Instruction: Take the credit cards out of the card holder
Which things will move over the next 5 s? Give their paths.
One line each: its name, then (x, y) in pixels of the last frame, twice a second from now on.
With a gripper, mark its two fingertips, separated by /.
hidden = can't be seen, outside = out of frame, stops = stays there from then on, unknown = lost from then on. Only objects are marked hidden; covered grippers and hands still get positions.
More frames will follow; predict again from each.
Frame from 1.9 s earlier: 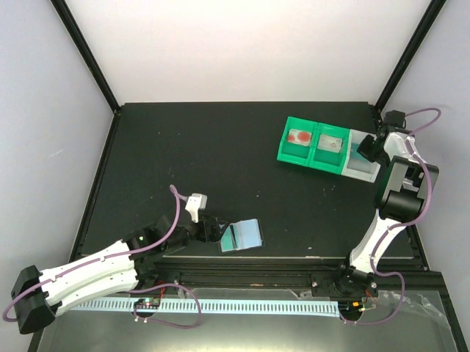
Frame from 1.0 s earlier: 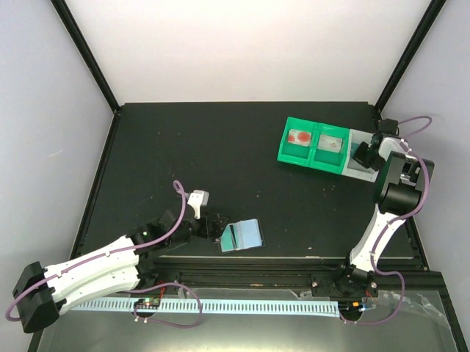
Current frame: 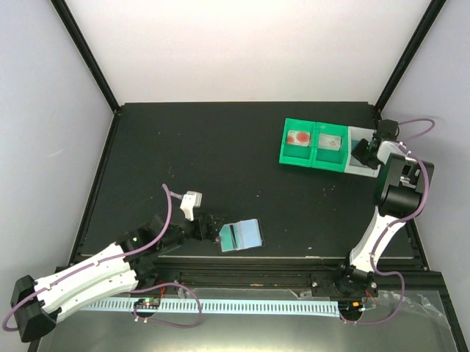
left gripper: (225, 220)/(223, 225) (226, 224)/(225, 228) (228, 229)/(227, 231) (229, 233)/(228, 235) (228, 235)/(227, 237) (224, 233)/(224, 238) (230, 232)/(229, 234) (232, 233)/(231, 235) (228, 234)/(228, 236) stops
right gripper: (351, 152)/(352, 155) (329, 157)/(330, 160) (305, 168)/(307, 172) (283, 203)/(284, 207) (265, 218)/(265, 221) (248, 226)/(248, 229) (248, 233)/(249, 235) (249, 230)/(250, 233) (244, 231)/(244, 233) (239, 231)/(239, 234) (237, 232)/(238, 234)

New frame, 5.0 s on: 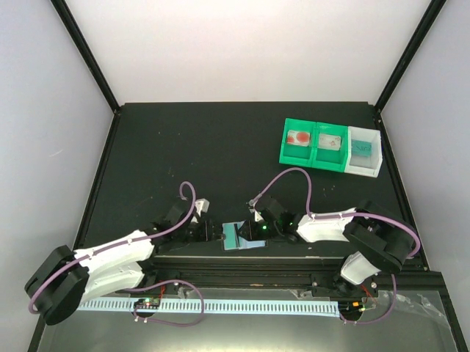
left gripper: (225, 235)/(225, 238) (234, 228)/(233, 230) (237, 229)/(235, 231) (225, 231)/(224, 235) (224, 228)/(222, 233) (229, 227)/(227, 231) (228, 230)/(227, 233) (224, 233)/(223, 235) stops

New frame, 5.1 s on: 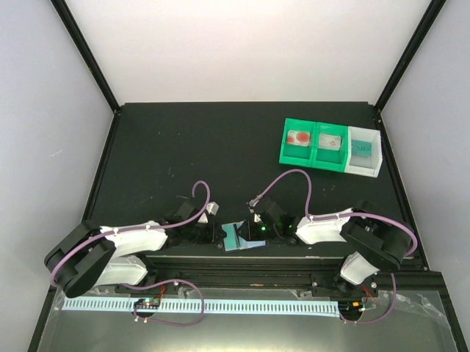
right gripper: (236, 231)/(236, 233) (236, 230)/(237, 233) (236, 230)/(237, 233) (239, 229)/(240, 232) (242, 227)/(242, 230) (243, 228)/(243, 231) (238, 230)/(239, 232) (239, 232)/(240, 234) (247, 232)/(247, 234) stops

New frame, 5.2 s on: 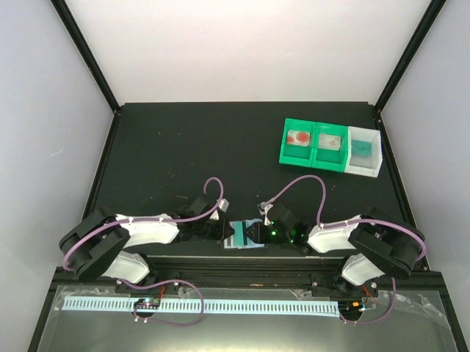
teal VIP card: (239, 233) (245, 231) (250, 226) (250, 221) (247, 219) (247, 219) (247, 219) (246, 217) (241, 211) (236, 205) (240, 211)
left gripper: (234, 231)/(234, 233) (236, 231)/(235, 233) (242, 226)/(240, 228) (244, 221)/(245, 226) (242, 220)/(247, 229) (244, 222)/(251, 234) (245, 222)/(247, 230) (245, 219)/(247, 225) (237, 214)/(238, 218) (230, 210)/(230, 213) (233, 214)/(233, 217)
right gripper: (245, 231)/(245, 233) (249, 229)/(250, 231) (254, 223)/(255, 225) (254, 218)/(255, 220) (251, 215)/(252, 217) stops

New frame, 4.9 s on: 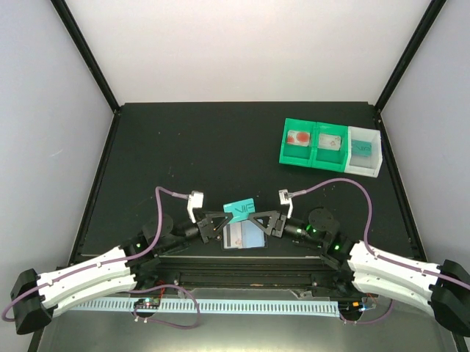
teal VIP card: (239, 210) (240, 212) (248, 200) (266, 180) (307, 156) (348, 151) (363, 150) (363, 144) stops
left gripper: (233, 214)/(233, 216) (234, 216)/(234, 218) (233, 217)/(232, 220) (233, 222)/(232, 225) (235, 230)/(235, 233) (236, 233)/(236, 236) (238, 233)/(238, 236) (240, 230)/(240, 233) (244, 227)/(244, 229) (251, 223)/(250, 226) (251, 223)/(250, 226)
right gripper: (248, 214)/(249, 218) (253, 214)/(253, 216) (260, 203)/(260, 205) (276, 183)/(276, 185) (313, 159)/(313, 161) (350, 153)/(350, 155) (363, 149)/(364, 152) (363, 143)/(363, 145) (356, 144)/(356, 146) (355, 145)/(355, 147) (358, 141)/(358, 143)

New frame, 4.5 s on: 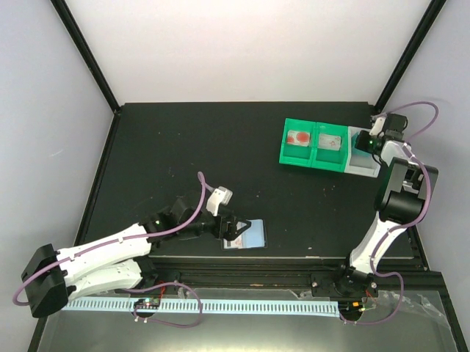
left gripper: (251, 223)/(250, 226) (251, 223)/(250, 226) (250, 223)/(250, 226) (248, 223)/(248, 226) (247, 222)/(247, 225) (247, 221)/(246, 225) (240, 221)/(240, 224) (231, 220)/(230, 224) (223, 219)/(221, 227) (225, 222)/(224, 229) (234, 229)/(234, 232)
right gripper: (355, 144)/(355, 147) (358, 140)/(359, 143) (359, 138)/(360, 141) (358, 137)/(360, 140) (357, 139)/(358, 143) (356, 144)/(358, 147) (348, 146)/(349, 149) (330, 151)/(331, 155) (305, 170)/(306, 174) (289, 196)/(290, 200) (275, 210)/(276, 213)

